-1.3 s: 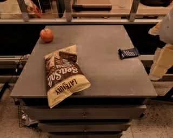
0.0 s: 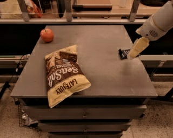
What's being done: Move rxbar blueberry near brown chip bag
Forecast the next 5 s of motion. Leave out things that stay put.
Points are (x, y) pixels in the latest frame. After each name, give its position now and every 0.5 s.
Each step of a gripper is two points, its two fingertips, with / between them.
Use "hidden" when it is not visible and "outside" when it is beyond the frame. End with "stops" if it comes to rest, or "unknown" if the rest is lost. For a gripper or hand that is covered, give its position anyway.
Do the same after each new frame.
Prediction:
dark blue rxbar blueberry: (129, 53) (129, 53) (129, 53) (129, 52) (124, 53) stops
robot gripper with yellow fingers: (129, 58)/(136, 31) (127, 58)/(135, 36) (126, 59)/(134, 40) (127, 55)/(131, 45) (131, 48)/(130, 45) (125, 50)/(124, 48) (121, 51)/(120, 48) (123, 50)/(122, 47) (124, 53)/(126, 43) (123, 58)/(130, 40) (123, 60)/(130, 44)

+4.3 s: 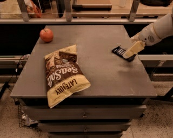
dark blue rxbar blueberry: (124, 54) (124, 54) (124, 54) (124, 54) (124, 53) (120, 51) (112, 46) (104, 45) (97, 52) (91, 58) (90, 61)
robot gripper with yellow fingers: (124, 57)/(130, 39) (123, 60)/(130, 43) (122, 62)/(130, 46) (124, 59)/(128, 49) (124, 57)/(128, 49) (123, 54)/(125, 47) (115, 50)/(117, 41) (108, 48)/(110, 39) (101, 55)/(102, 46) (94, 60)/(95, 51) (93, 65)/(93, 50)

